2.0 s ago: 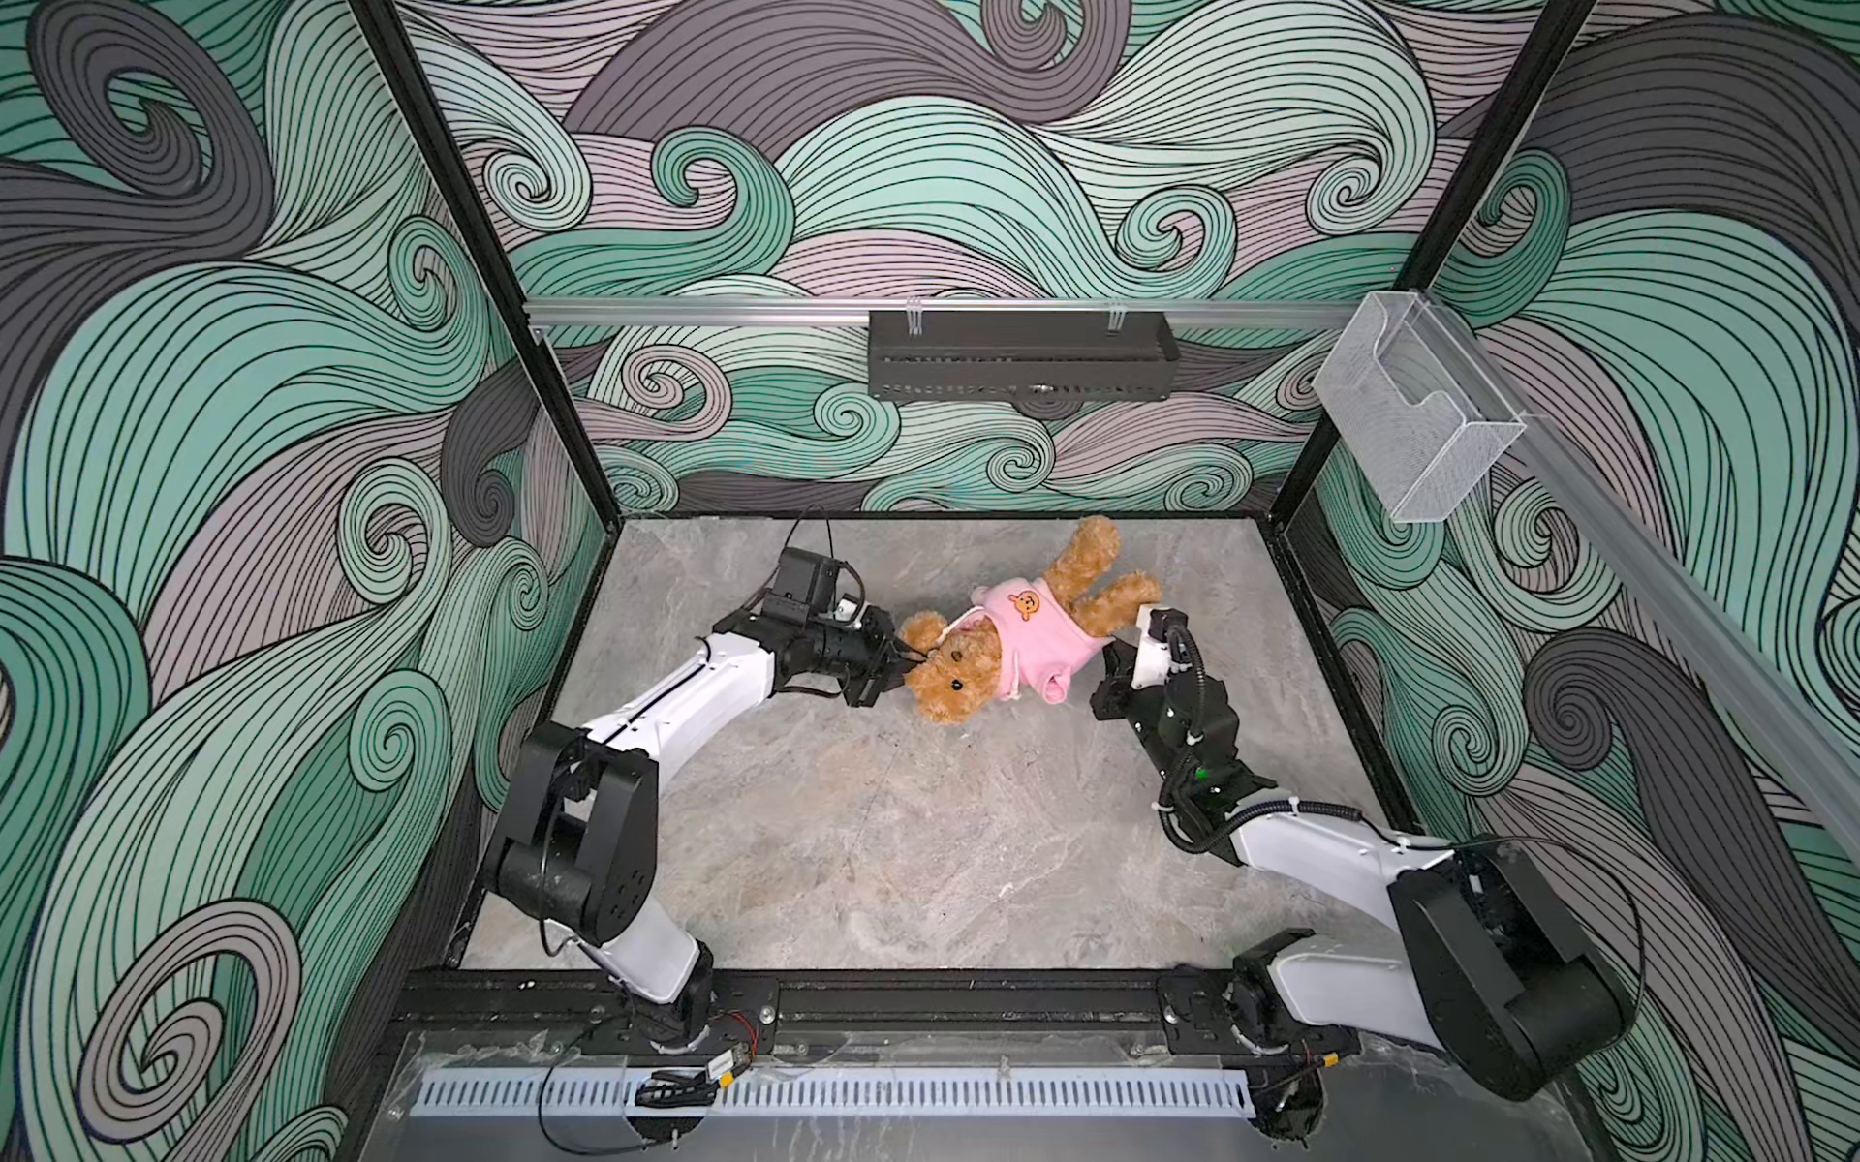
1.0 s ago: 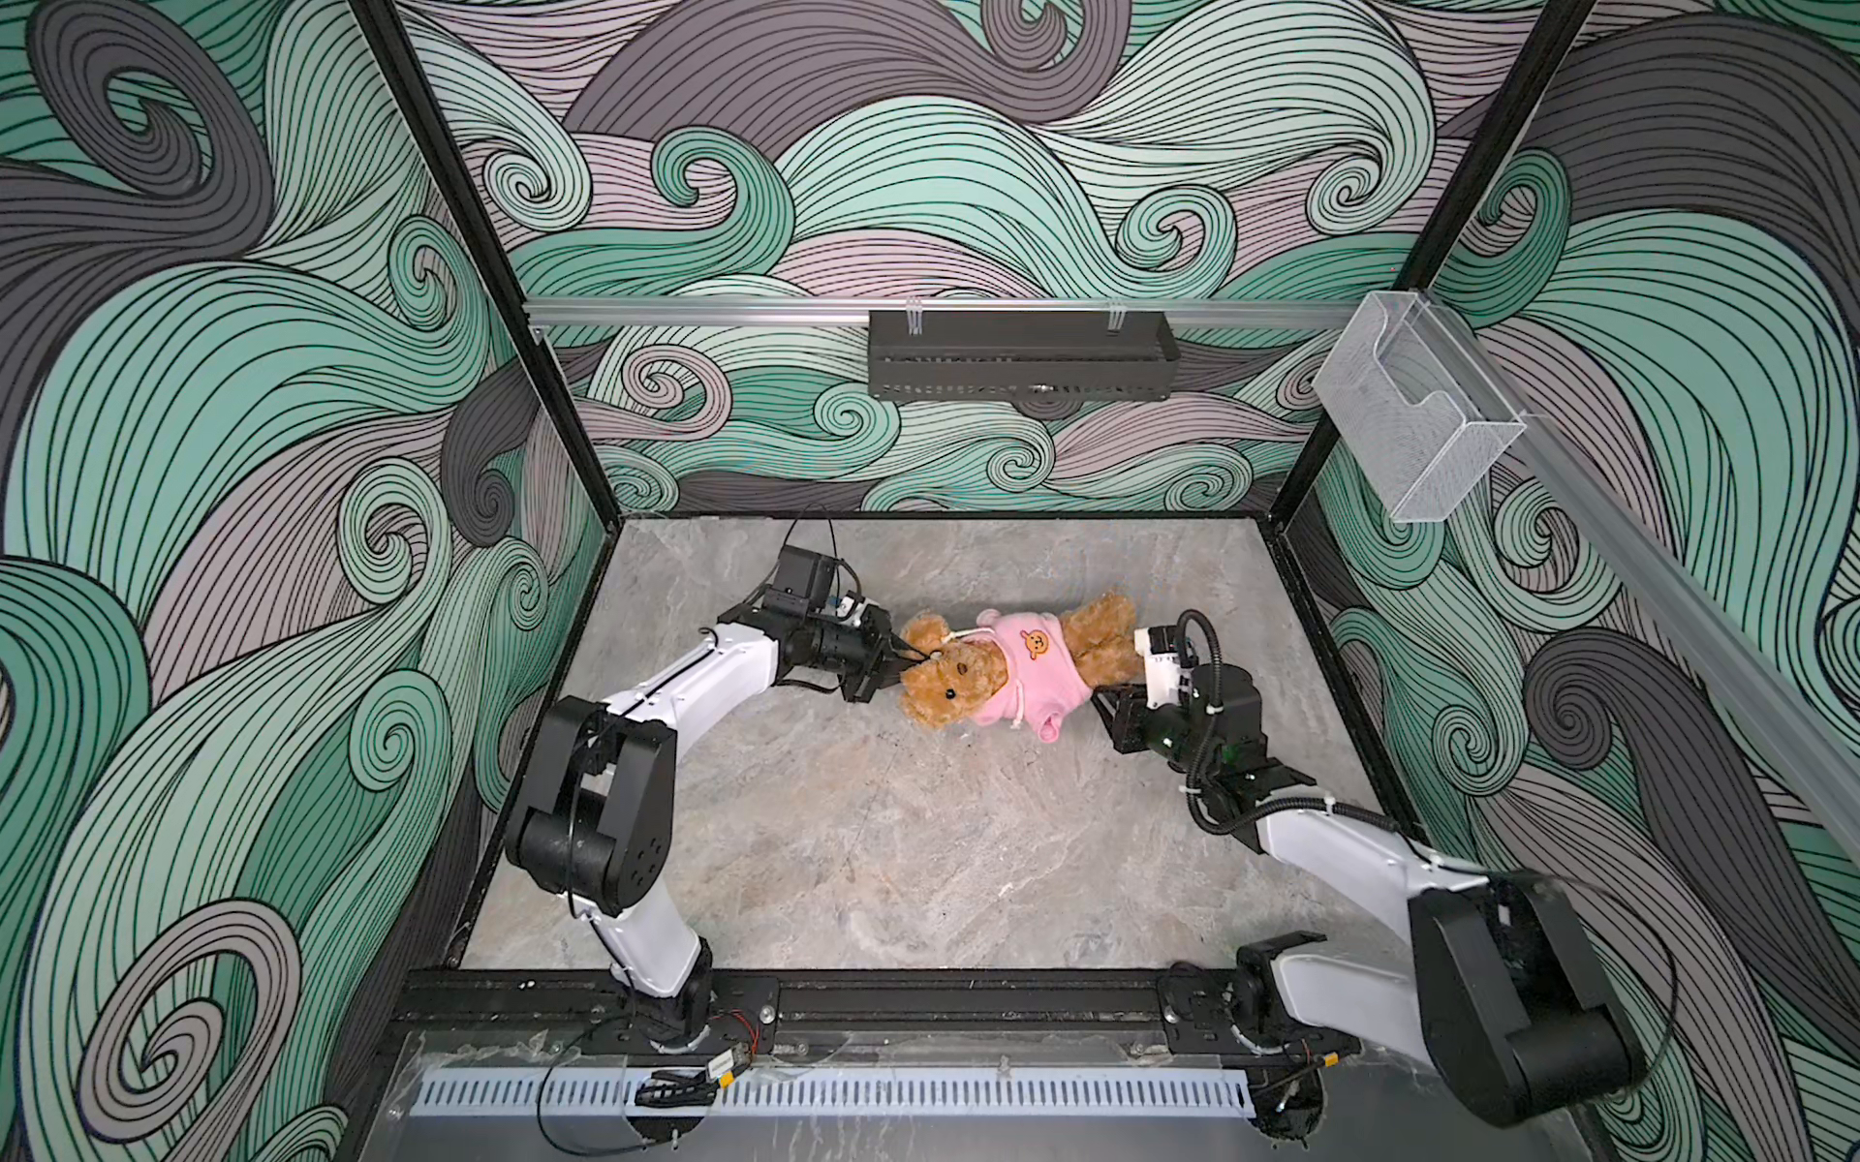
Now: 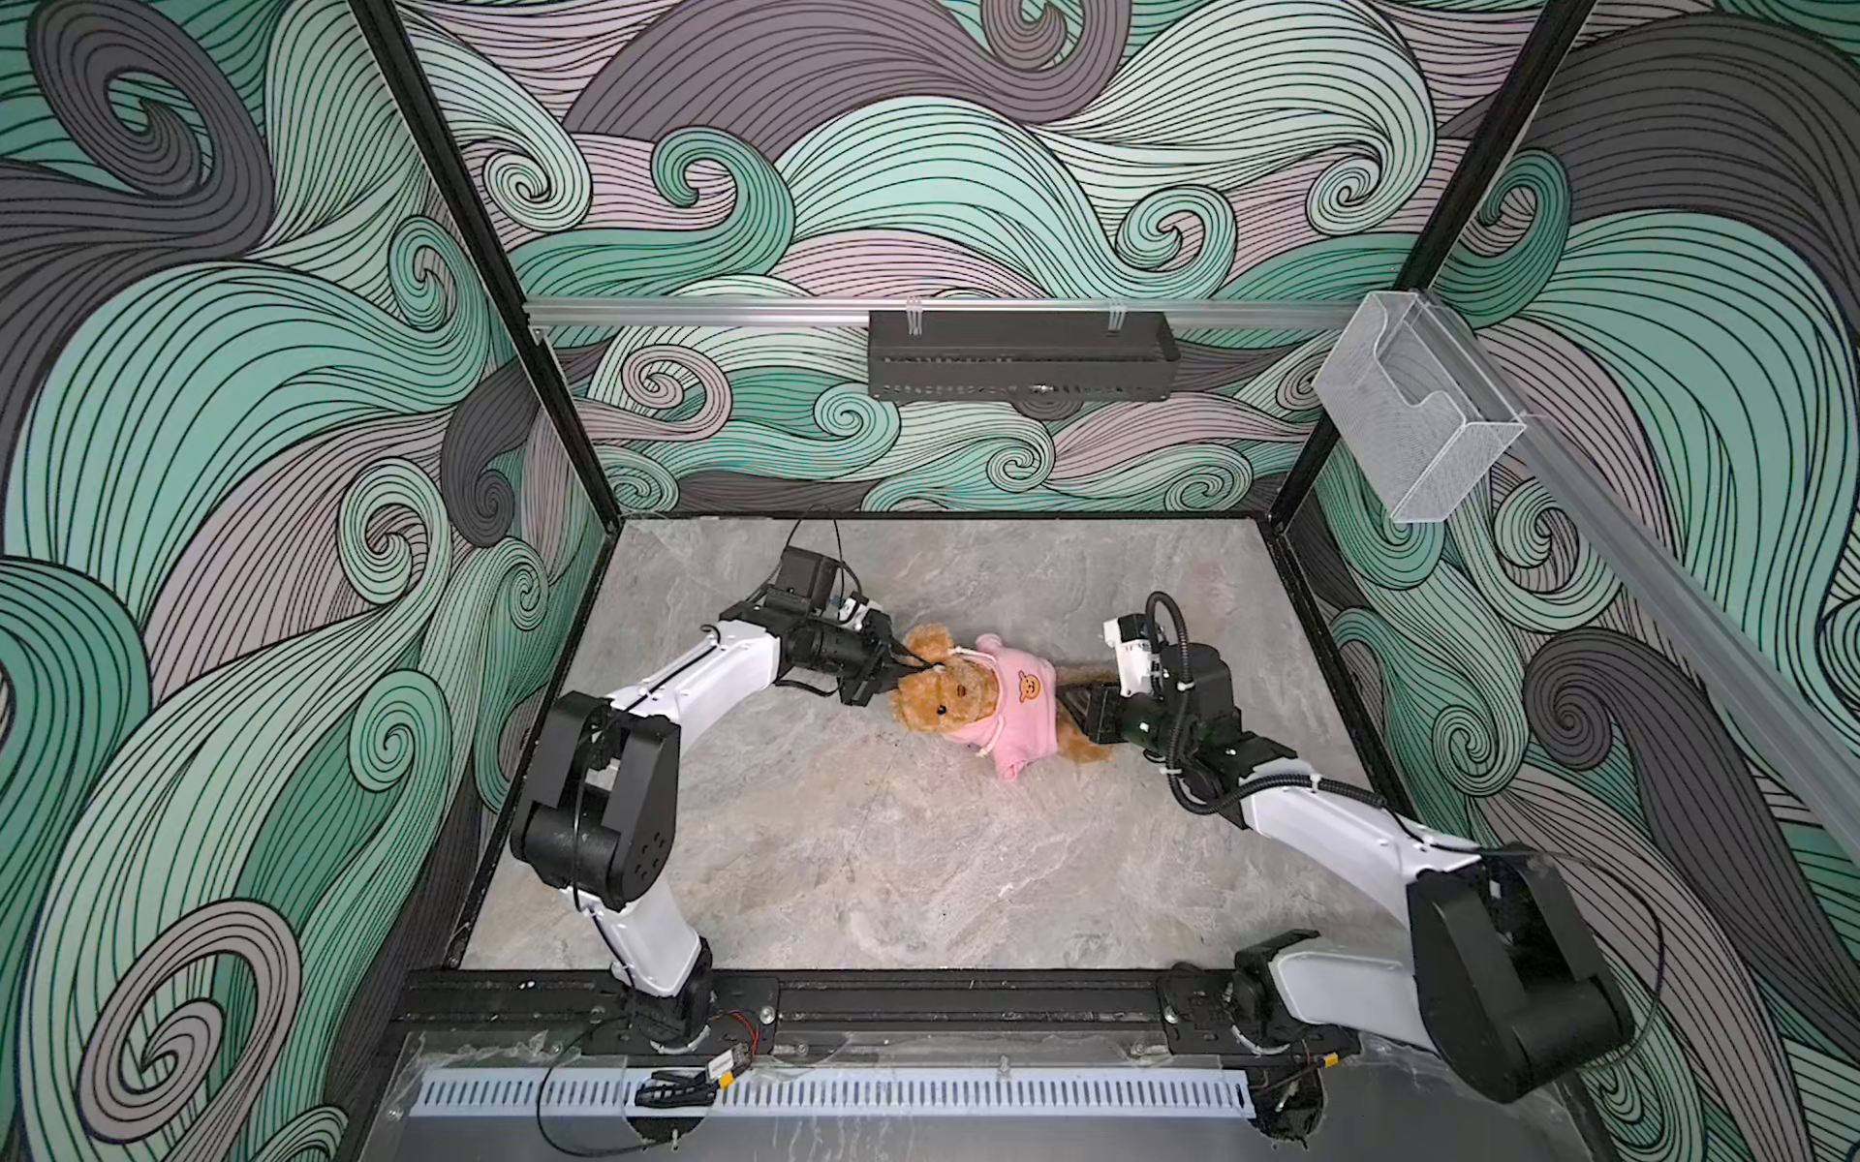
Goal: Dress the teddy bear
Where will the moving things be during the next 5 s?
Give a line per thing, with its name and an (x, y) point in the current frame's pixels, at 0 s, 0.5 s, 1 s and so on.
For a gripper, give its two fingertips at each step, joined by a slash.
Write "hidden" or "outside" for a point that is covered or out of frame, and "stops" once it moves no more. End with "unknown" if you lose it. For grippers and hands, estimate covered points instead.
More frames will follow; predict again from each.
brown teddy bear: (1000, 700) (1001, 700) (1006, 699) (994, 691) (985, 688) (988, 691) (984, 689) (963, 685) (933, 688) stops
pink teddy hoodie: (1011, 706) (1015, 708) (1027, 705) (1017, 700) (1006, 694) (1006, 697) (998, 691) (969, 685) (939, 692) stops
robot's left gripper: (929, 676)/(931, 673) (928, 679)/(930, 677) (920, 690)/(922, 688) (911, 688)/(921, 674) (846, 672)/(898, 638) (880, 670)/(947, 684) (900, 683)/(943, 696) (875, 684)/(891, 684) stops
robot's right gripper: (1056, 691)/(1070, 691) (1058, 704)/(1058, 704) (1088, 703)/(1088, 703) (1058, 690)/(1078, 686) (1062, 700)/(1083, 697) (1062, 704)/(1083, 701) (1063, 699)/(1085, 695) (1007, 712)/(1039, 676) (971, 726)/(989, 662) (971, 730)/(988, 670) (965, 696)/(970, 681)

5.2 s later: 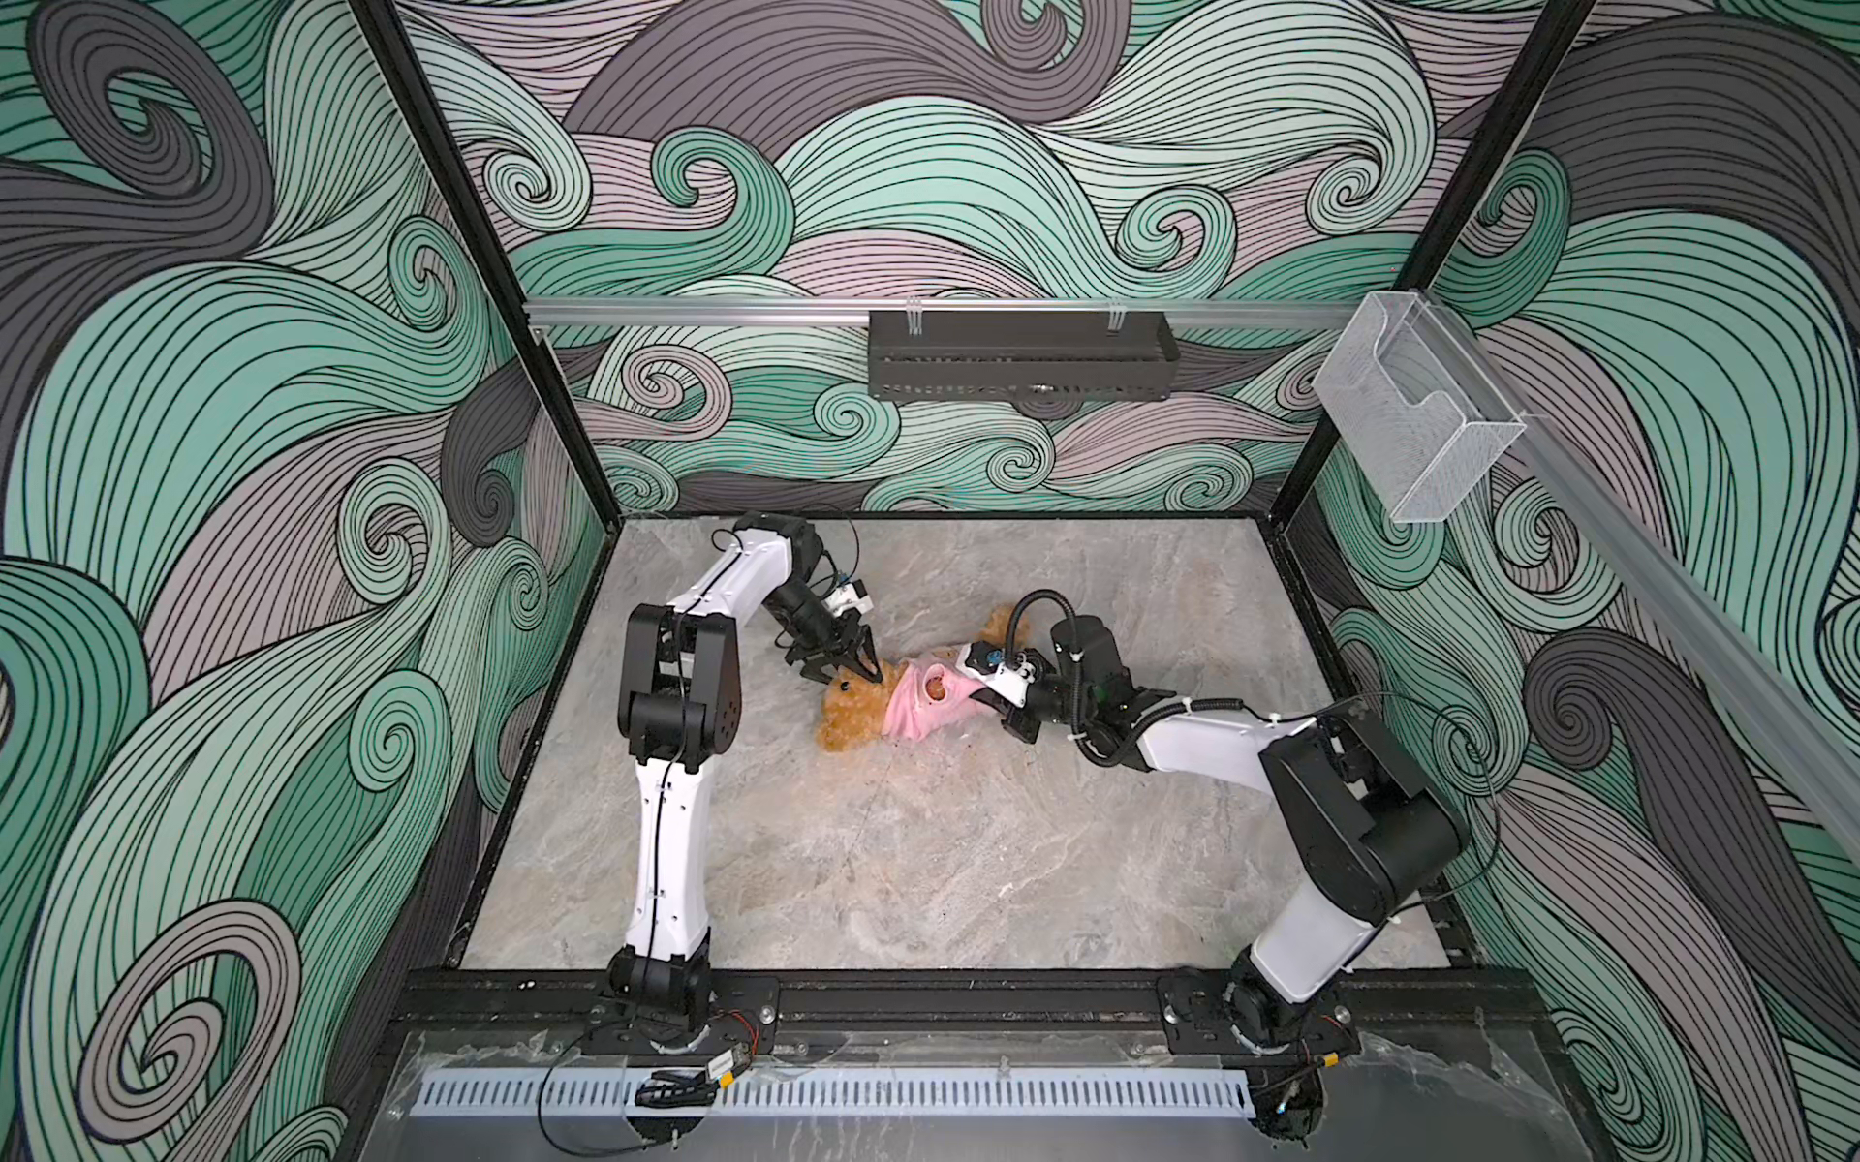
pink teddy hoodie: (933, 694) (931, 709) (933, 721) (933, 723) (936, 723) (934, 721) (937, 717) (945, 712) (956, 701) (951, 716) (945, 735)
robot's left gripper: (856, 691)/(882, 682) (810, 623)/(864, 620) (919, 649)/(941, 666) (952, 696)/(958, 706) (943, 702)/(949, 714) (943, 697)/(956, 721) (958, 707)/(966, 720) (966, 683)/(967, 684) (948, 663)/(949, 663) (947, 655)/(948, 655) (954, 702)/(975, 711)
robot's right gripper: (966, 692)/(968, 686) (970, 714)/(972, 710) (970, 727)/(971, 723) (969, 724)/(971, 719) (971, 727)/(973, 723) (969, 723)/(971, 719) (961, 724)/(963, 721) (984, 713)/(987, 710) (989, 707)/(992, 704) (983, 704)/(986, 701) (984, 732)/(986, 728)

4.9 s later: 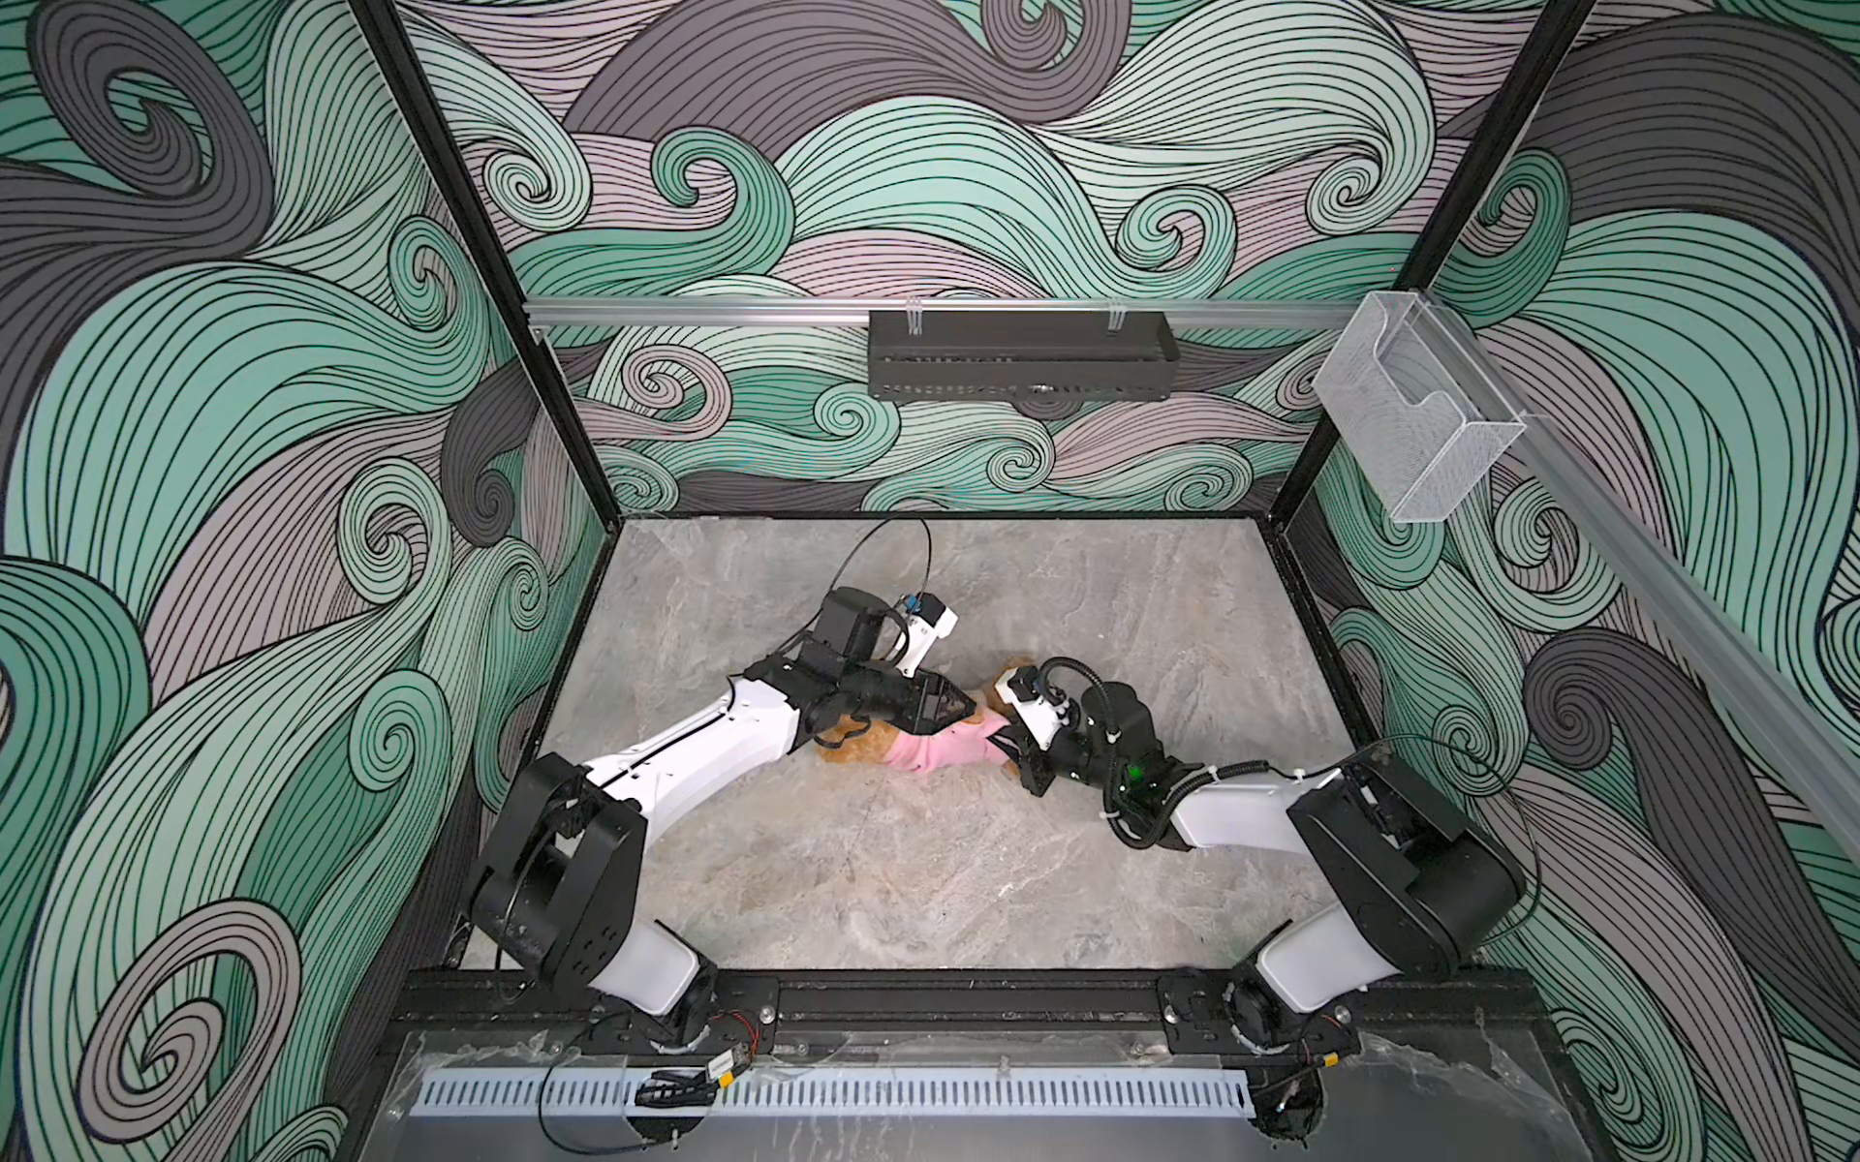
brown teddy bear: (924, 729) (930, 723) (930, 726) (930, 729) (950, 741) (976, 732) (981, 737) (988, 738) (988, 726) (988, 726) (976, 716)
pink teddy hoodie: (945, 735) (945, 732) (947, 735) (956, 735) (956, 747) (971, 744) (982, 746) (990, 747) (988, 741) (991, 741) (987, 724)
robot's left gripper: (957, 702)/(974, 708) (959, 680)/(982, 694) (973, 701)/(981, 708) (983, 699)/(984, 699) (995, 696)/(996, 696) (1000, 696)/(1002, 695) (1004, 692)/(1006, 692) (1007, 691)/(1008, 691) (1008, 697)/(1009, 696) (1007, 694)/(1008, 693) (983, 683)/(985, 683)
robot's right gripper: (985, 730)/(987, 727) (983, 733)/(985, 730) (981, 737)/(983, 734) (975, 731)/(1014, 684) (957, 715)/(992, 684) (972, 721)/(1003, 701) (972, 725)/(1012, 695) (985, 716)/(1018, 691) (987, 726)/(1015, 707) (989, 722)/(1024, 701) (985, 733)/(1029, 701)

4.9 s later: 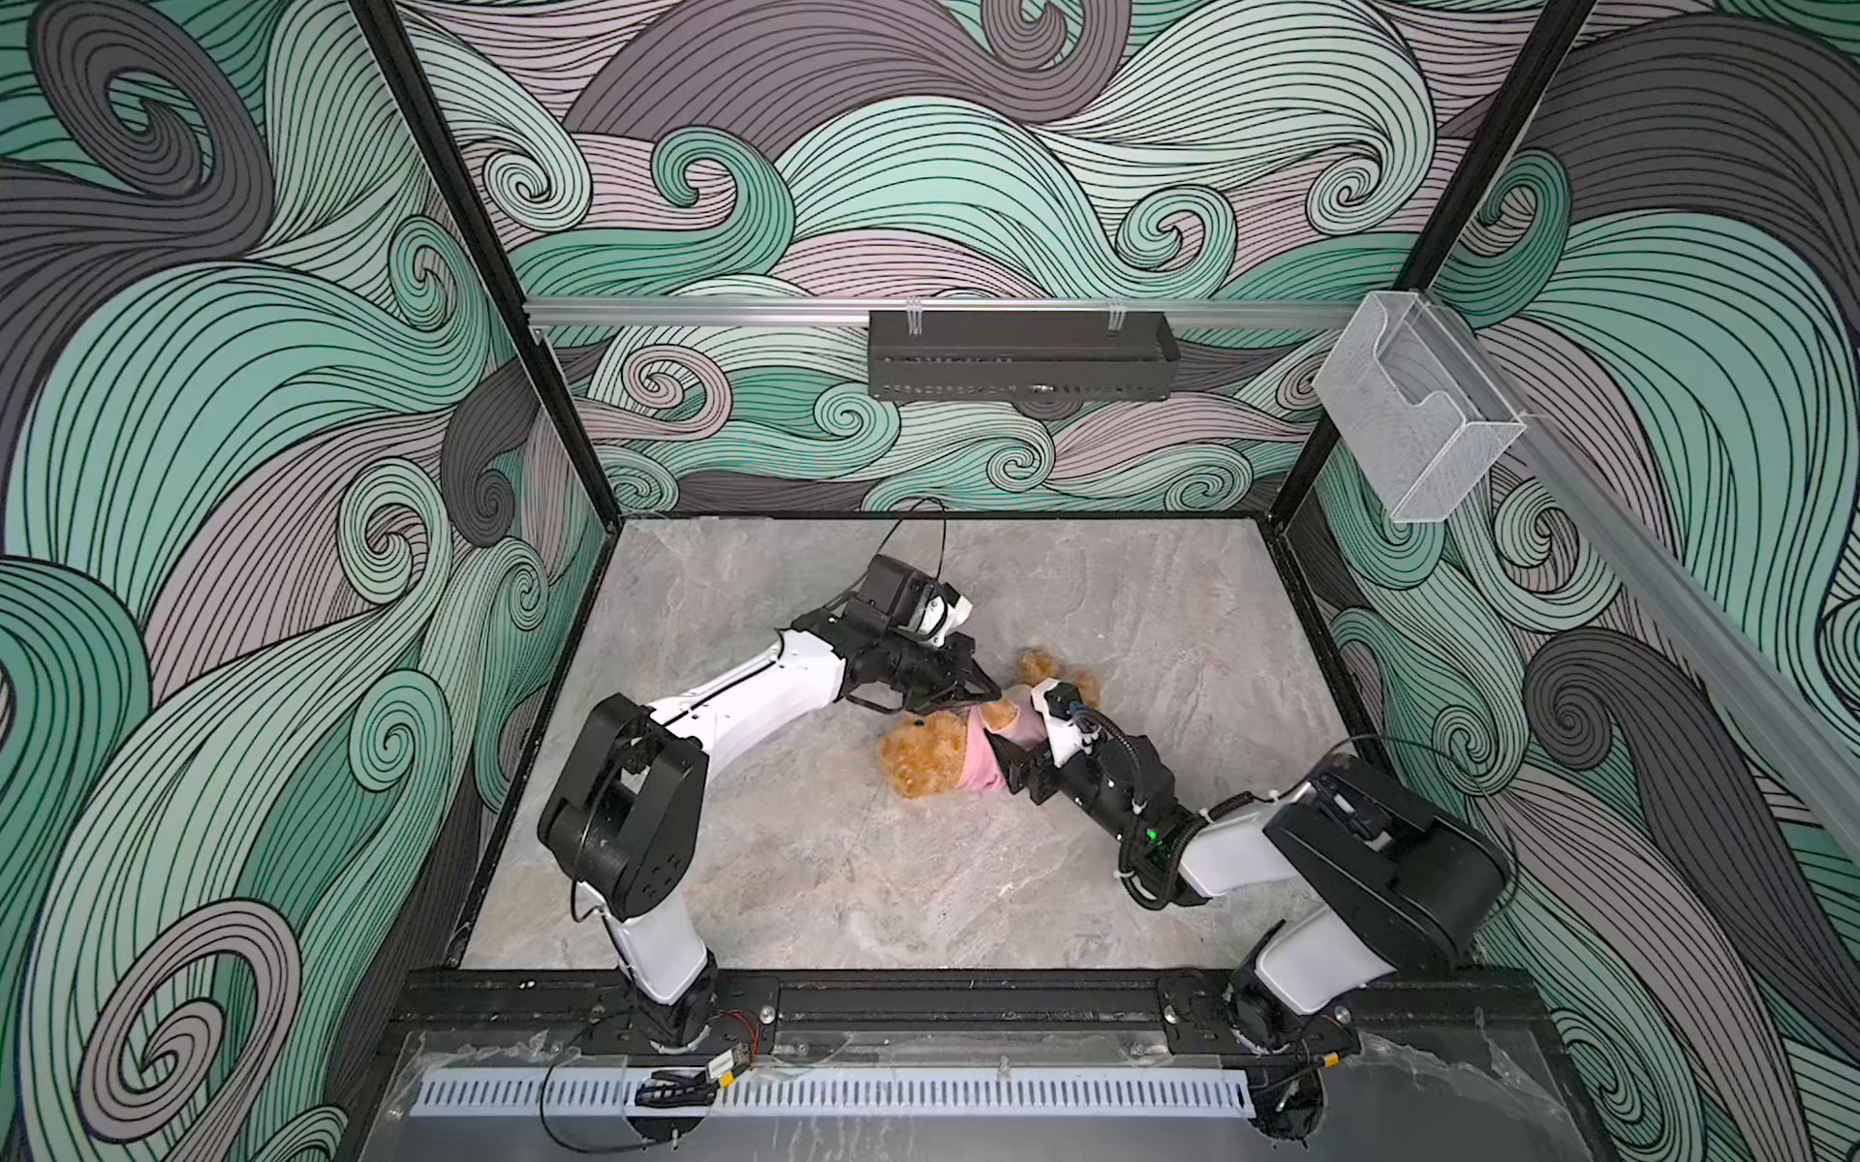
brown teddy bear: (985, 732) (939, 651) (968, 683) (936, 709) (949, 733) (961, 732) (974, 718) (988, 669) (990, 687) (984, 699) (970, 725)
pink teddy hoodie: (994, 741) (959, 657) (985, 683) (962, 700) (976, 722) (986, 722) (995, 709) (999, 658) (994, 676) (992, 691) (986, 725)
robot's left gripper: (995, 694)/(996, 694) (962, 633)/(963, 632) (955, 737)/(986, 743) (846, 666)/(910, 650) (889, 707)/(943, 682) (913, 719)/(940, 709) (927, 697)/(934, 697) (932, 633)/(935, 635) (928, 654)/(931, 656) (928, 663)/(931, 664) (923, 657)/(944, 657)
robot's right gripper: (988, 732)/(1031, 703) (1016, 697)/(1067, 664) (1023, 662)/(1064, 648) (967, 686)/(982, 679) (981, 756)/(992, 750) (982, 755)/(1002, 745) (1034, 681)/(1081, 659) (1034, 676)/(1084, 634) (1030, 689)/(1072, 639) (1025, 707)/(1060, 668) (1013, 745)/(1026, 744)

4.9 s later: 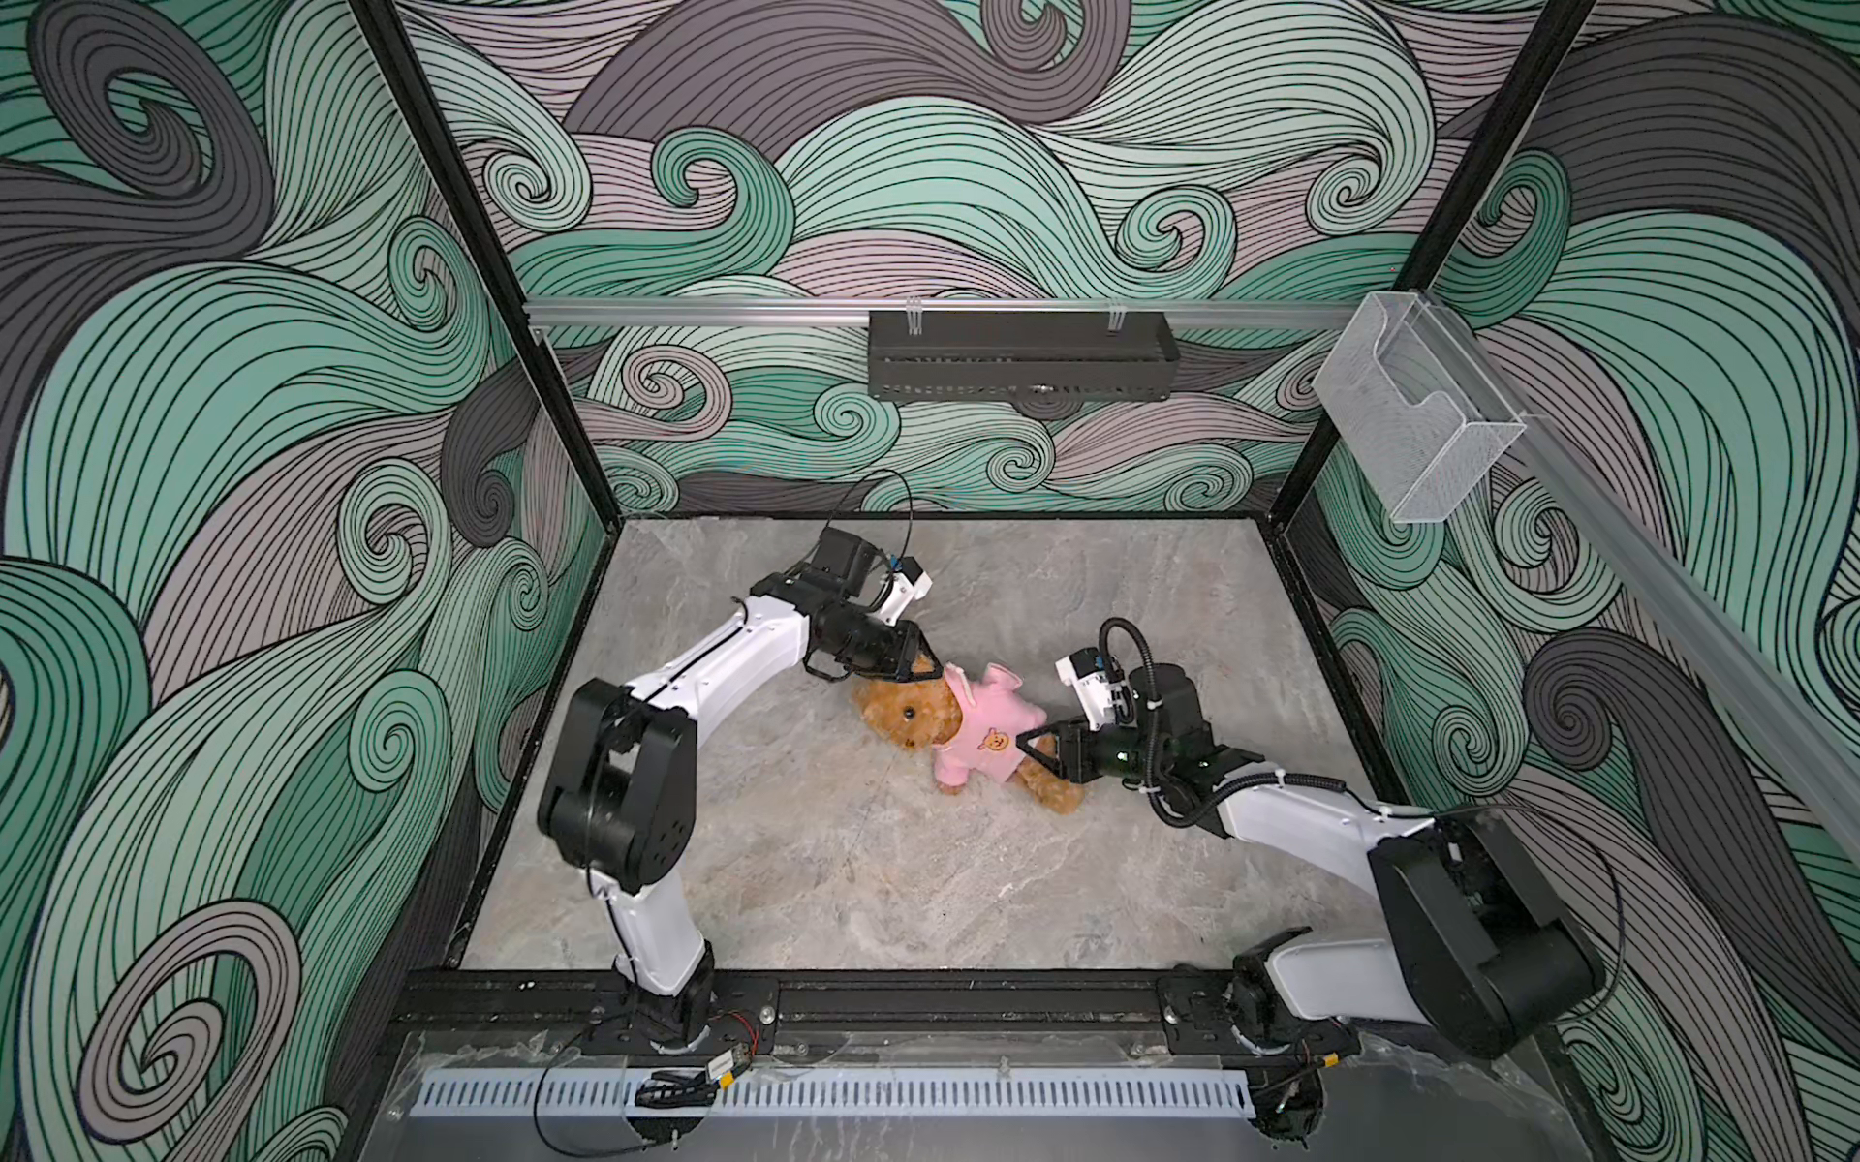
brown teddy bear: (968, 729) (979, 709) (1003, 705) (1017, 703) (1015, 703) (1004, 701) (988, 706) (982, 725) stops
pink teddy hoodie: (985, 726) (991, 720) (1009, 710) (1020, 703) (1020, 703) (1017, 701) (1008, 703) (984, 732) (975, 736) (977, 724) (979, 711)
robot's left gripper: (928, 669)/(940, 670) (837, 583)/(897, 590) (924, 689)/(968, 717) (1001, 711)/(1036, 752) (1009, 719)/(1011, 721) (1011, 710)/(1012, 712) (1019, 715)/(1020, 717) (1022, 724)/(1023, 725) (1012, 754)/(1014, 755) (972, 697)/(973, 699) (976, 704)/(978, 705)
robot's right gripper: (1017, 741)/(1031, 738) (1028, 727)/(1051, 735) (1053, 711)/(1086, 722) (1058, 709)/(1090, 721) (1058, 707)/(1092, 717) (1029, 724)/(1070, 710) (1022, 727)/(1066, 711) (1013, 696)/(1059, 692) (1026, 664)/(1067, 671) (1050, 649)/(1092, 640) (1005, 722)/(1040, 699)

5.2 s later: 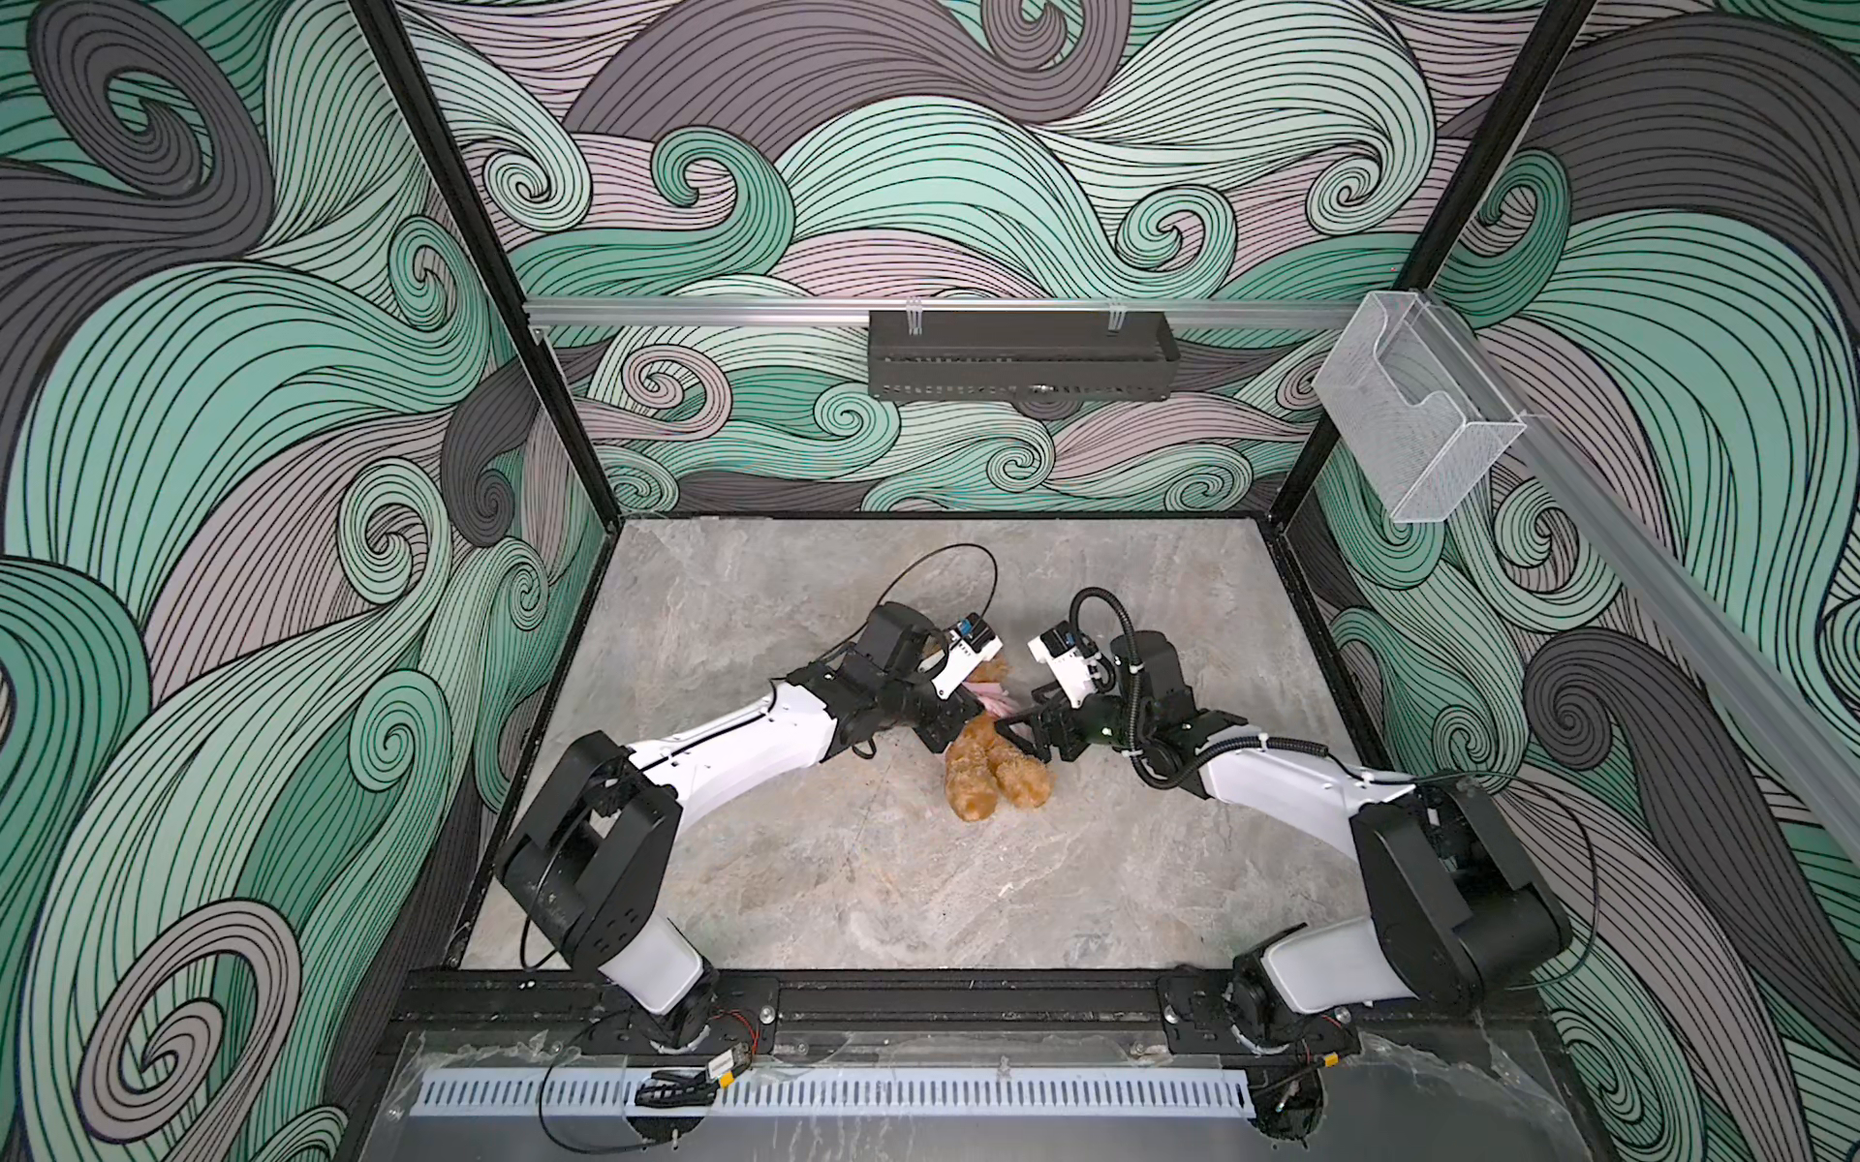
brown teddy bear: (982, 726) (990, 731) (998, 734) (1009, 735) (1017, 729) (1014, 725) (1013, 717) (1009, 715) (1015, 706) (1022, 707) (1026, 723)
pink teddy hoodie: (979, 706) (981, 711) (985, 719) (994, 720) (1000, 715) (1004, 713) (1007, 709) (1001, 711) (1010, 693) stops
robot's left gripper: (980, 708)/(981, 709) (991, 724)/(992, 725) (992, 725)/(993, 727) (998, 743)/(999, 744) (997, 741)/(998, 742) (992, 742)/(995, 745) (998, 707)/(1020, 736) (998, 691)/(1023, 719) (1003, 708)/(1005, 710) (1022, 725)/(1023, 727) (1025, 746)/(1027, 748)
robot's right gripper: (997, 725)/(1031, 698) (988, 718)/(1025, 686) (1006, 695)/(1045, 680) (1021, 701)/(1056, 701) (1033, 696)/(1067, 708) (1032, 695)/(1051, 706) (1032, 683)/(1050, 692) (1030, 684)/(1047, 692) (1042, 685)/(1067, 699) stops

